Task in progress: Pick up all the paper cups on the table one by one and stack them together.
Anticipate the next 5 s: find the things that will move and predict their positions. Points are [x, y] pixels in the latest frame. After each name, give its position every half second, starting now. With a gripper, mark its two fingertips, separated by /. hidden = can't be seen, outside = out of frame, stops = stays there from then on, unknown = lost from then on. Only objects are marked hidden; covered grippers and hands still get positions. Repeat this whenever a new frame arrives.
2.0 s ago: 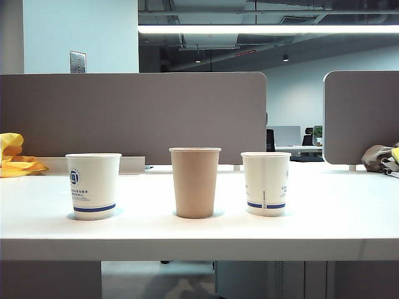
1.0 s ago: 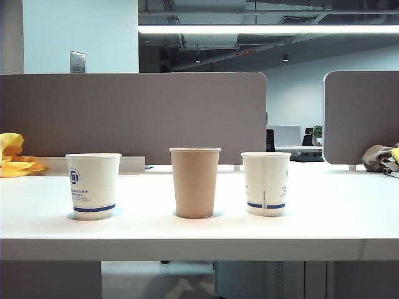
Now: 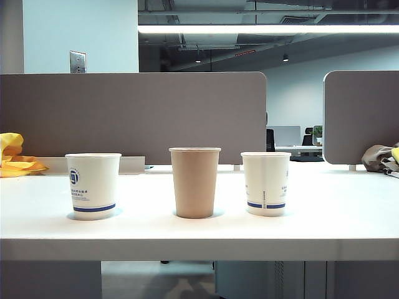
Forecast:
white paper cup with blue stripe: [266, 184] [266, 184] [266, 184] [266, 184] [266, 184] [266, 184] [266, 184] [266, 175] [242, 124] [158, 84] [109, 102]
robot's left gripper: outside outside outside [57, 35]/[58, 34] [61, 95]/[68, 90] [47, 122]/[55, 118] [54, 119]/[64, 112] [60, 116]/[70, 109] [62, 115]/[71, 108] [68, 101]/[78, 95] [41, 96]/[50, 90]
robot's right gripper: outside outside outside [298, 64]/[299, 65] [301, 106]/[307, 108] [289, 143]/[302, 148] [282, 158]/[294, 162] [284, 164]/[286, 165] [270, 108]/[272, 109] [180, 64]/[182, 65] [133, 88]/[135, 89]

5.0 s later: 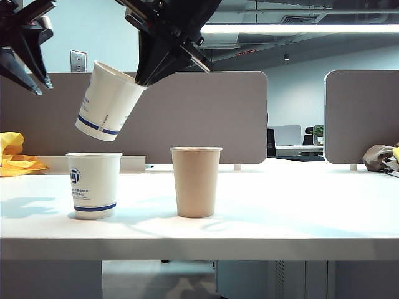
white paper cup with blue stripe: [109, 102] [107, 112] [107, 135] [104, 160] [96, 168] [90, 173] [90, 173] [91, 173] [93, 172] [89, 171] [93, 173]
white paper cup with blue stripe: [94, 186] [94, 185] [95, 184] [100, 182] [94, 183] [90, 184] [90, 184] [90, 184] [92, 184] [91, 184] [94, 185]
robot's left gripper: [45, 96]/[54, 90] [38, 97]/[48, 91] [38, 97]/[48, 91] [38, 97]/[48, 91] [44, 122]/[54, 116] [61, 141]/[71, 136] [61, 149]/[71, 144] [69, 154]/[79, 148] [75, 159]/[85, 153] [71, 155]/[81, 150] [60, 137]/[70, 133]
robot's right gripper: [134, 88]/[136, 89] [126, 112]/[128, 113] [128, 118]/[130, 119] [121, 114]/[136, 121] [137, 58]/[151, 66] [174, 9]/[187, 16] outside/[188, 4] [170, 9]/[184, 18] [171, 38]/[186, 46] stops

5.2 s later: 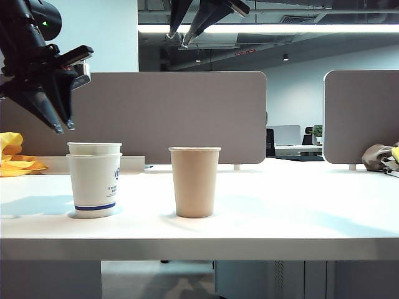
white paper cup with blue stripe: [95, 174] [95, 174] [96, 172] [101, 160] [106, 128] [143, 105] [161, 94] [180, 90] [178, 103] [181, 124] [193, 161]
white paper cup with blue stripe: [95, 185] [95, 185] [96, 183] [104, 170] [109, 138] [147, 114] [164, 103] [184, 99] [181, 113] [183, 134] [193, 171]
robot's left gripper: [64, 137]/[74, 133] [72, 152]/[88, 145] [78, 168]/[87, 164] [83, 167]/[84, 166] [86, 133]/[87, 133] [118, 105]/[120, 104] [142, 94]/[143, 94] [164, 90]/[165, 89] [157, 113]/[158, 113] [157, 113]/[160, 112] [163, 110]/[169, 106]
robot's right gripper: [169, 37]/[183, 45] [169, 36]/[183, 45] [168, 36]/[182, 44] [168, 36]/[183, 44] [197, 43]/[211, 49] [214, 42]/[228, 48] [220, 43]/[233, 48] [233, 45]/[246, 50] [237, 28]/[250, 33] [237, 26]/[251, 31] [235, 25]/[248, 31]

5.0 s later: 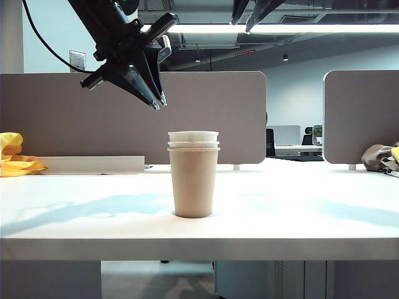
robot's left gripper: [163, 110]/[169, 106] [165, 84]/[166, 83] outside outside outside outside stops
robot's right gripper: [233, 25]/[247, 32] [233, 43]/[247, 50] outside outside outside outside outside outside outside outside outside

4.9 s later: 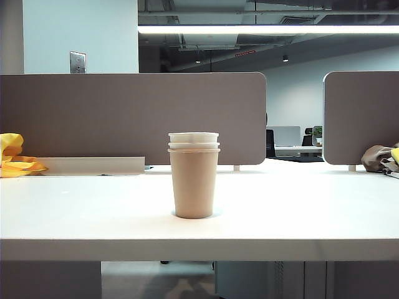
robot's right gripper: outside outside outside outside outside outside [392, 56]/[393, 57] [388, 91]/[389, 92] [389, 94]/[390, 95] [391, 113]/[392, 114] outside

